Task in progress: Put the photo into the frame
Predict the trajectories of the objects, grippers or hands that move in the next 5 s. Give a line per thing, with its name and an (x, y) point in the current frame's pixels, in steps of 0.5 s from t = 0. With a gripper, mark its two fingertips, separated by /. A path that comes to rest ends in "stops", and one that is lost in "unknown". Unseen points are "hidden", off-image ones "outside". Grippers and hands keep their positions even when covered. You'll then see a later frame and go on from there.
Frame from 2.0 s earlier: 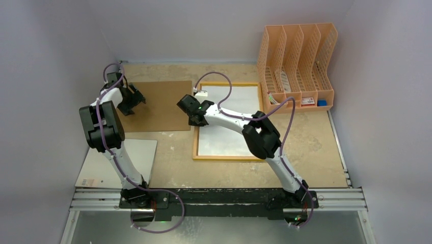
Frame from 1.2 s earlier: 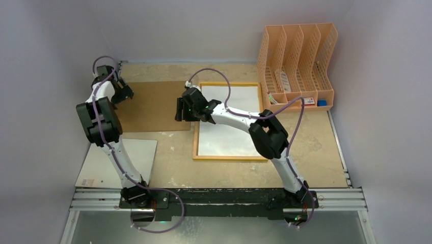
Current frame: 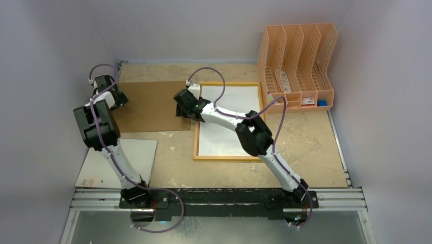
brown backing board: (153, 106) (153, 105) (152, 105) (153, 106) (158, 107) (164, 106) (172, 106) (173, 107) (171, 106) (172, 104) (173, 101)
robot's left gripper: (106, 114)/(122, 104) (111, 114)/(125, 102) (112, 111)/(124, 99) (111, 109)/(122, 97) (116, 118)/(127, 106) (127, 115)/(138, 104) (131, 114)/(142, 103) (132, 114)/(142, 103) (131, 114)/(142, 102) (131, 113)/(142, 102) (136, 113)/(146, 102)
robot's right gripper: (182, 111)/(194, 112) (178, 113)/(191, 114) (178, 113)/(189, 115) (180, 114)/(190, 115) (183, 109)/(193, 110) (196, 112)/(204, 113) (201, 113)/(211, 115) (201, 112)/(211, 115) (200, 113)/(207, 116) (193, 100)/(197, 102) (192, 111)/(194, 113)

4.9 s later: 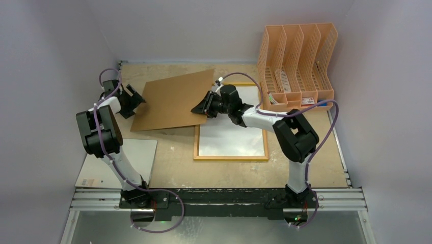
brown backing board: (173, 102) (175, 97) (187, 85) (193, 71) (196, 69) (201, 81) (204, 70) (199, 67) (211, 64) (237, 61) (242, 64)
robot's left gripper: (136, 113)/(146, 102) (136, 112)/(148, 102) (152, 81)/(167, 81) (184, 85)/(196, 100) (188, 85)/(195, 96) (191, 93)/(192, 94) (189, 89)/(190, 90) (186, 69)/(187, 69) (194, 55)/(196, 55) (211, 47)/(212, 48) (213, 51)/(213, 51)
robot's right gripper: (192, 111)/(194, 112) (192, 106)/(192, 106) (203, 92)/(203, 92) (209, 81)/(209, 81) (214, 82)/(214, 82) (216, 87)/(216, 88) (220, 64)/(225, 75) (240, 61)/(253, 61) (253, 64)/(265, 65) (265, 74)/(271, 75) (265, 86)/(264, 84)

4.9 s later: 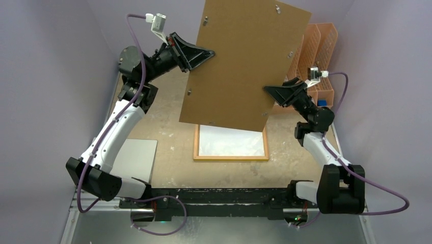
brown backing board: (242, 63) (241, 71) (237, 90) (237, 110) (233, 112) (230, 113) (230, 114) (231, 114) (231, 115) (231, 116) (232, 119)
robot's left gripper: (213, 50)/(213, 50) (209, 56)/(210, 57) (182, 77)/(196, 79) (179, 107)/(194, 106) (187, 116)/(198, 114) (183, 122)/(194, 119) (185, 125)/(195, 122) (187, 126)/(197, 123) (189, 126)/(197, 124) (195, 124)/(197, 124) (196, 124)/(197, 124)
robot's right gripper: (265, 86)/(264, 83) (264, 88)/(264, 88) (258, 99)/(258, 99) (255, 107)/(255, 107) (251, 105)/(251, 105) (245, 107)/(245, 107) (245, 108)/(245, 108) (244, 107)/(248, 111) (244, 108)/(251, 112) (242, 108)/(254, 114) (248, 109)/(262, 114)

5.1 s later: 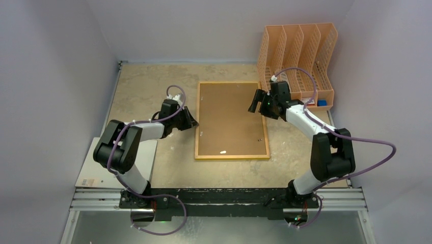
brown backing board: (232, 120) (232, 120) (232, 120) (227, 123) (221, 129) stops
wooden picture frame: (232, 120) (232, 120) (232, 120) (227, 124) (221, 129) stops
robot's left gripper: (195, 124)/(197, 123) (193, 124)/(199, 122) (196, 125)/(199, 124) (192, 129)/(195, 128) (182, 137)/(189, 134) (185, 141)/(188, 140) stops
robot's right gripper: (249, 110)/(264, 114) (254, 115)/(270, 119) (251, 125)/(266, 128) (248, 128)/(260, 131) (250, 124)/(263, 127) (218, 134)/(222, 135) (196, 146)/(197, 146) (194, 143)/(194, 143) (194, 143)/(196, 143) (196, 146)/(196, 146) (195, 146)/(195, 146)

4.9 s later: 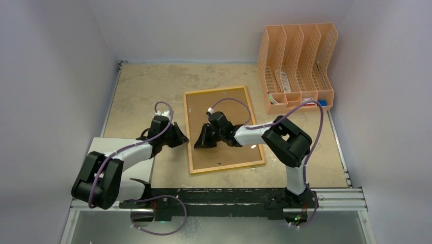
robot's right gripper: (195, 146)/(195, 146) (192, 146)/(192, 146) (192, 146)/(192, 146) (195, 145)/(195, 145) (198, 120)/(202, 121) (190, 113)/(194, 114) (189, 111)/(191, 112) (190, 110)/(192, 111) (187, 108)/(189, 109) (198, 105)/(202, 107) (240, 105)/(250, 107)

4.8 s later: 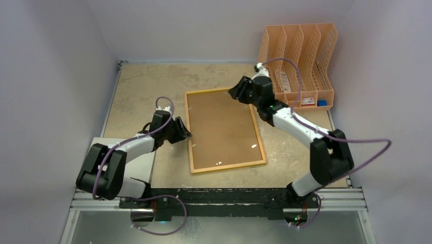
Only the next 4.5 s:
robot's left gripper: (185, 137)/(191, 135) (182, 146)/(191, 143) (185, 145)/(193, 142) (184, 142)/(192, 139) (184, 140)/(190, 139) (184, 140)/(189, 138) stops
robot's right gripper: (229, 91)/(235, 93) (252, 130)/(263, 134) (251, 139)/(261, 142) (249, 142)/(260, 144) (250, 144)/(258, 145) (249, 147)/(257, 148) (254, 150)/(257, 150) (252, 149)/(259, 150) (250, 140)/(260, 142) (241, 116)/(252, 118)

